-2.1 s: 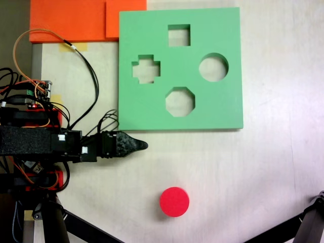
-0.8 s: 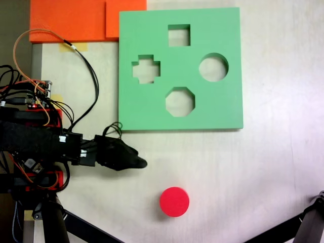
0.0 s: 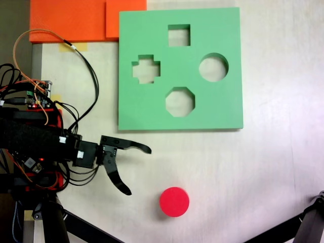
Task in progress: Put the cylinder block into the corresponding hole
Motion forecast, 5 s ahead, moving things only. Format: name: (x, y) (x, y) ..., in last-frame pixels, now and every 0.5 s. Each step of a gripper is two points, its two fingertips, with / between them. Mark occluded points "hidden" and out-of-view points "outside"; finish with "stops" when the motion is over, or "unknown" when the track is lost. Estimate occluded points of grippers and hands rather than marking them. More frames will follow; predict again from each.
red cylinder block: (174, 202) (174, 202) (174, 202) (174, 202) (175, 202) (178, 203) (182, 205) (189, 207) (202, 210) (203, 212) (208, 220)
gripper: (146, 180)/(141, 156) (152, 183)/(147, 152) (153, 202)/(148, 167) (171, 208)/(168, 175) (184, 214)/(183, 181) (186, 225)/(187, 191) (194, 220)/(194, 197) (191, 218)/(191, 195) (192, 206)/(195, 191) (181, 216)/(184, 187) (187, 240)/(196, 208)

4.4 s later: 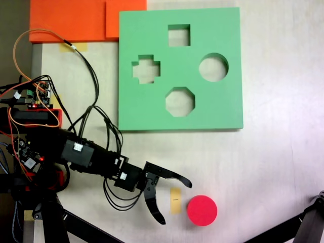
red cylinder block: (202, 210) (207, 218) (212, 226) (217, 233) (217, 233) (216, 235) (218, 235) (217, 235) (218, 217) (222, 176) (210, 108)
gripper: (182, 213)/(185, 186) (185, 236)/(193, 203) outside/(205, 213) outside/(218, 216) outside/(226, 225) outside/(230, 231) outside/(233, 236) outside/(232, 236) (223, 238)/(232, 215) (229, 194)/(236, 171) (220, 116)/(218, 98)

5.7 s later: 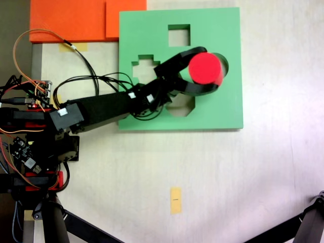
red cylinder block: (206, 70) (215, 56) (214, 55) (215, 60) (218, 65) (220, 64) (219, 59) (215, 60) (212, 63) (214, 65) (215, 65)
gripper: (217, 71)/(210, 58) (231, 54)/(222, 43) (230, 49)/(220, 39) (231, 59)/(218, 50) (233, 65)/(220, 57) (238, 63)/(224, 55) (236, 56)/(222, 49) (231, 54)/(217, 47) (228, 59)/(213, 53) (231, 65)/(216, 58) (234, 70)/(219, 62)

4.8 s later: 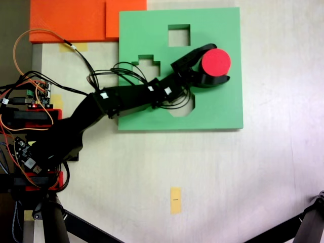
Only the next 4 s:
gripper: (233, 69)/(219, 61) (231, 79)/(209, 67) (213, 82)/(193, 69) (162, 98)/(152, 92) (155, 139)/(154, 135) (146, 142)/(129, 143) (142, 143)/(120, 145) (142, 143)/(120, 145) unknown

